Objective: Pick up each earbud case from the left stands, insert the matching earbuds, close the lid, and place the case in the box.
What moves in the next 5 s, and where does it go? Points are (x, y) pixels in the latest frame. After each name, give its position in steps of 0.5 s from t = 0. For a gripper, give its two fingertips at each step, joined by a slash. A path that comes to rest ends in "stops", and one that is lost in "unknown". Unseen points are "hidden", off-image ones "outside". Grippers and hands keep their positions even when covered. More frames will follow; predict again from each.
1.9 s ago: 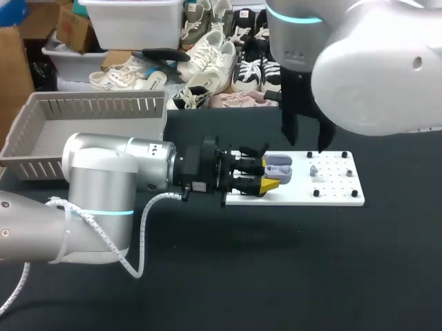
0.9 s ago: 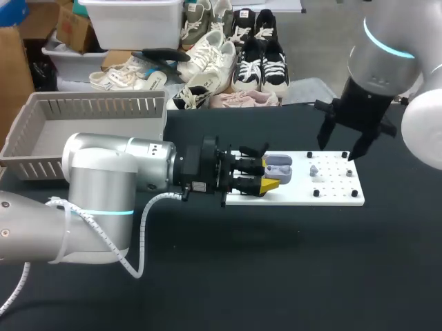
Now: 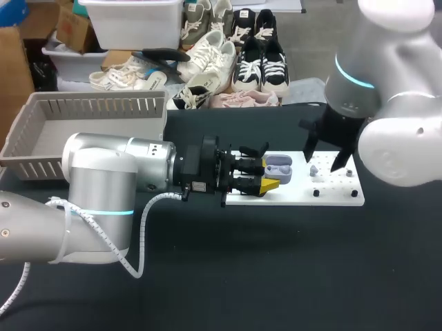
lavender earbud: (314, 170) (314, 170) (314, 170) (314, 170) (314, 170) (314, 170) (314, 169) (317, 160) (327, 151) (330, 146) (305, 152)
robot's right gripper: (312, 161)/(332, 168) (308, 164)/(327, 171) (308, 167)/(325, 173) (308, 168)/(323, 173) (308, 169)/(321, 174) (311, 171)/(319, 174) (312, 171)/(318, 173) (314, 161)/(320, 163) (325, 153)/(332, 155) (326, 148)/(334, 149) (301, 155)/(309, 155)

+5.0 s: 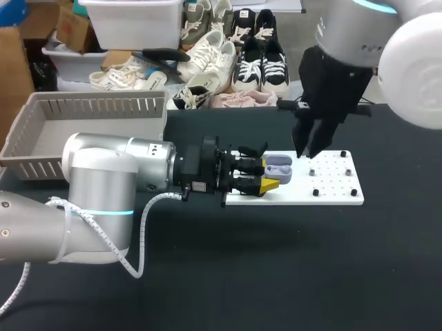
lavender earbud: (305, 152) (288, 153) (281, 154) (280, 155) (280, 157) (279, 158) (277, 160) (275, 161) stops
robot's right gripper: (301, 155)/(309, 155) (280, 156)/(288, 156) (278, 156)/(286, 156) (278, 158)/(286, 158) (275, 158)/(283, 157) (275, 159)/(283, 158) (272, 162)/(280, 161) (272, 163)/(279, 162) stops

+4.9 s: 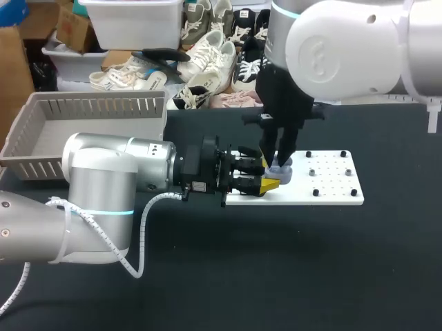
lavender earbud case: (278, 170) (278, 170) (278, 170) (278, 170) (278, 170) (278, 170) (277, 170) (275, 171) (274, 171) (221, 143) (171, 116)
robot's left gripper: (278, 171)/(278, 182) (278, 171)/(278, 181) (278, 171)/(278, 182) (278, 171)/(278, 182) (278, 171)/(278, 182) (278, 171)/(278, 182) (278, 171)/(278, 182) (278, 171)/(278, 182) (275, 170)/(274, 180) (225, 148)/(226, 157) (168, 111)/(171, 120)
robot's right gripper: (271, 165)/(279, 164) (271, 167)/(279, 166) (266, 164)/(283, 162) (271, 148)/(310, 148) (281, 145)/(326, 150) (283, 154)/(328, 158) (283, 156)/(328, 160) (286, 151)/(331, 157) (306, 146)/(350, 158) (320, 156)/(361, 170) (319, 155)/(361, 170)

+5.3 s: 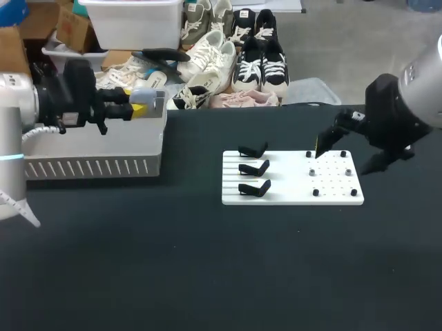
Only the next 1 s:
lavender earbud case: (143, 99) (126, 103) (133, 114)
robot's left gripper: (139, 99)/(144, 107) (121, 105)/(127, 111) (129, 118)/(134, 123)

